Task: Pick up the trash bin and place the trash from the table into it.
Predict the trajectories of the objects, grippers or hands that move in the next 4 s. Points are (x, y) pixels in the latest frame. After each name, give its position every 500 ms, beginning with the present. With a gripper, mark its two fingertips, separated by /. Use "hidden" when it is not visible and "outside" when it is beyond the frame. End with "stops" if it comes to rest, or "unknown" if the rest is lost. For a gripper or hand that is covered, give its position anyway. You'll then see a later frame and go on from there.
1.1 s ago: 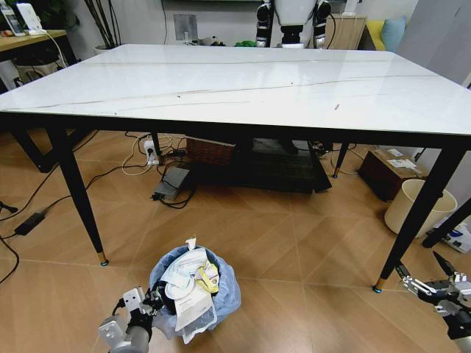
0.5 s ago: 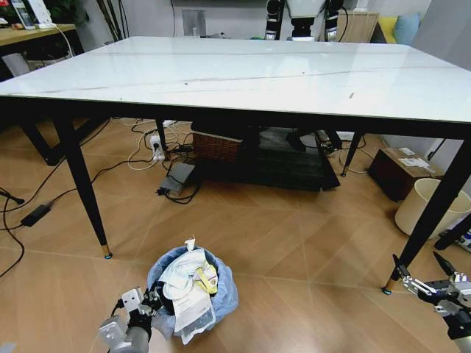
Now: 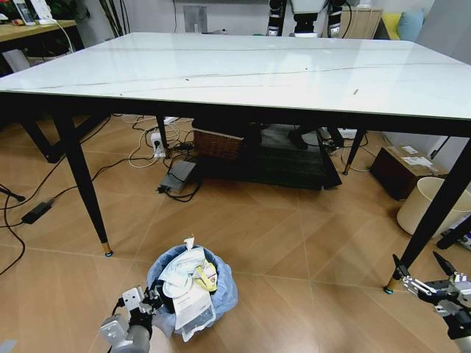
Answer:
trash bin with blue liner: (191, 290) (200, 287) (206, 285) (208, 284) (208, 283) (211, 280) (216, 273) (222, 272) (224, 272)
robot's left gripper: (155, 283)/(156, 283) (164, 278)/(164, 278) (171, 281)/(171, 281) (173, 284)/(173, 284) (172, 284)/(172, 284) (172, 283)/(176, 280) (166, 283)/(179, 273) (155, 277)/(178, 262) (139, 274)/(167, 263)

